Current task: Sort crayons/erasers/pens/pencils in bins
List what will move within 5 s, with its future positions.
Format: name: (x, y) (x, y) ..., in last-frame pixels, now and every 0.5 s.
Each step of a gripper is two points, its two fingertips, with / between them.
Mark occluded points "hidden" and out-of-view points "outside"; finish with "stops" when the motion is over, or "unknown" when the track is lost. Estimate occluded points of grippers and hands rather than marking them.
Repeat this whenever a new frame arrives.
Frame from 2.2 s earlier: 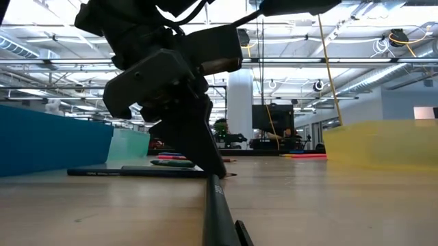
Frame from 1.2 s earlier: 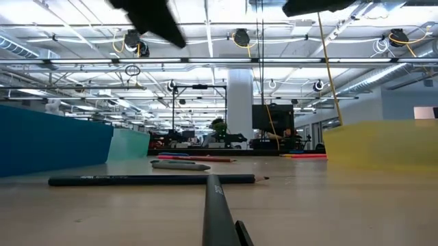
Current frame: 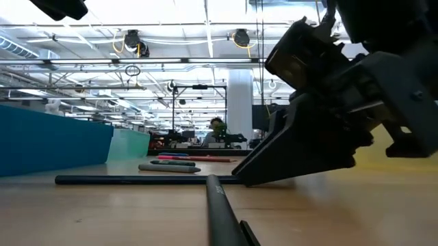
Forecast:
black pencil: (164, 180) (163, 178) (168, 119) (173, 59) (173, 47) (70, 42) hidden hidden hidden hidden hidden
robot's left gripper: (86, 16)/(86, 15) (103, 23)/(103, 22) (161, 63)/(154, 54) (185, 95)/(183, 92) (181, 85)/(180, 83) (70, 72)/(69, 72) outside outside (45, 101)/(53, 97) (102, 51)/(102, 41) (134, 48)/(134, 40)
robot's right gripper: (250, 197)/(247, 192) (255, 206)/(255, 205) (240, 102)/(239, 102) (240, 69)/(239, 69) (240, 71)/(238, 73) (260, 13)/(251, 30) (269, 9)/(259, 31) (277, 33)/(266, 54) (222, 83)/(227, 87) (197, 132)/(208, 128) (223, 159)/(231, 157)

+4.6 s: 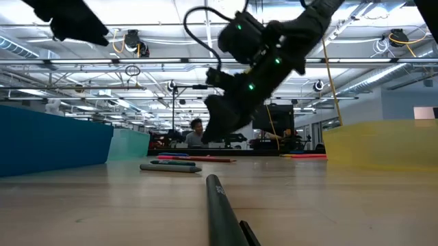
dark red pencil: (205, 159) (205, 159) (205, 159) (203, 159) (191, 150) (190, 132) (185, 119) (127, 87) hidden hidden hidden
robot's left gripper: (110, 45)/(109, 34) (140, 44)/(139, 34) (143, 43)/(141, 32) (156, 82)/(155, 79) (190, 123)/(185, 128) (196, 126)/(193, 128) (191, 126)/(191, 127) (132, 98)/(132, 98) (11, 90)/(11, 90) outside (61, 88)/(59, 83)
robot's right gripper: (204, 142)/(215, 139) (222, 164)/(230, 162) (225, 183)/(228, 182) (228, 181)/(228, 181) (218, 151)/(218, 151) (215, 127)/(216, 127) (214, 122)/(215, 121) (216, 72)/(222, 71) (225, 83)/(233, 84) (203, 144)/(214, 140) (204, 168)/(210, 166)

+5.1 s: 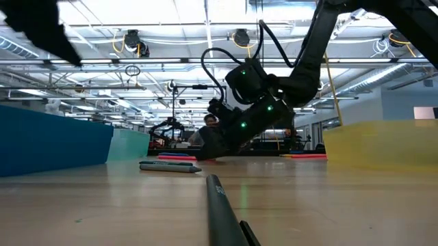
pink pencil: (186, 158) (182, 159) (178, 136) (178, 117) (147, 89) (70, 64) hidden hidden hidden hidden hidden
robot's left gripper: (82, 68)/(80, 63) (126, 54)/(119, 49) (172, 111)/(165, 115) (179, 119)/(176, 121) (169, 96)/(168, 96) (45, 60)/(44, 59) (2, 114)/(3, 114) (13, 136)/(15, 137) (52, 125)/(55, 127) (105, 83)/(108, 80) (101, 84)/(103, 81)
robot's right gripper: (205, 171)/(210, 168) (209, 178)/(210, 177) (201, 129)/(201, 129) (202, 112)/(203, 112) (200, 99)/(206, 99) (215, 52)/(222, 58) (228, 66)/(234, 73) (230, 79)/(237, 82) (262, 114)/(265, 111) (306, 154)/(300, 151) (303, 157)/(296, 156)

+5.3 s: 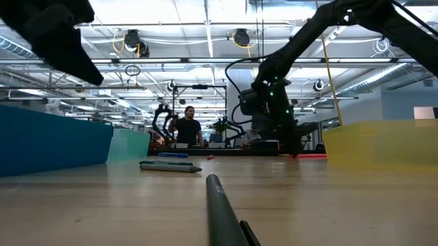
pink pencil: (309, 156) (293, 156) (262, 156) (238, 161) (240, 160) (242, 159) (235, 146) (222, 127) (207, 110) (160, 79) (83, 66)
robot's left gripper: (102, 85)/(104, 81) (132, 87)/(129, 89) (129, 90)/(126, 91) (131, 73)/(129, 73) (136, 68)/(134, 64) (150, 68)/(149, 57) (177, 120)/(177, 119) (201, 137)/(200, 136) (198, 130)/(198, 130) (150, 81)/(150, 81) (32, 32)/(33, 31)
robot's right gripper: (296, 158)/(295, 158) (275, 156)/(274, 156) (226, 155)/(225, 155) (202, 142)/(199, 142) (230, 163)/(225, 162) (234, 180)/(234, 179) (216, 139)/(216, 139) (206, 127)/(205, 126) (205, 119)/(204, 117) (227, 20)/(228, 18) (244, 37)/(249, 40)

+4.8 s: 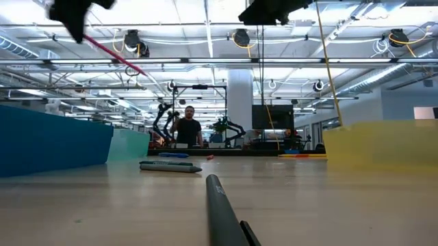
pink pencil: (106, 50) (49, 90) hidden hidden hidden hidden hidden hidden hidden hidden hidden
robot's left gripper: (81, 44)/(82, 44) outside outside outside (89, 104)/(92, 98) (103, 108)/(107, 104) (99, 107)/(96, 105) stops
robot's right gripper: (238, 18)/(244, 22) (253, 63)/(259, 66) (278, 114)/(288, 114) (292, 130)/(306, 130) (310, 139)/(323, 139) (306, 146)/(316, 147) (293, 146)/(302, 148) (283, 145)/(289, 147) (284, 153)/(290, 154) (285, 155)/(289, 155) (287, 155)/(288, 155)

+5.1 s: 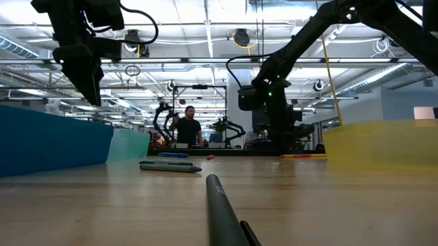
yellow pencil: (304, 155) (304, 155) (304, 155) (304, 155) (304, 155) (300, 151) (285, 150) (257, 155) (239, 159) stops
robot's left gripper: (99, 106)/(95, 105) (105, 104)/(99, 103) (103, 104)/(102, 100) (98, 103)/(97, 100) (99, 104)/(99, 100) (100, 104)/(100, 101) (101, 104)/(99, 101) (103, 103)/(101, 101) (102, 103)/(102, 100) (101, 104)/(103, 99) (113, 81)/(117, 73)
robot's right gripper: (287, 154)/(288, 154) (278, 125)/(279, 125) (267, 130)/(269, 130) (278, 143)/(286, 145) (285, 155)/(291, 157) (288, 158)/(291, 159) (279, 156)/(280, 156) (251, 159)/(253, 160) (249, 158)/(261, 160) (223, 137)/(234, 139) (229, 155)/(237, 155)

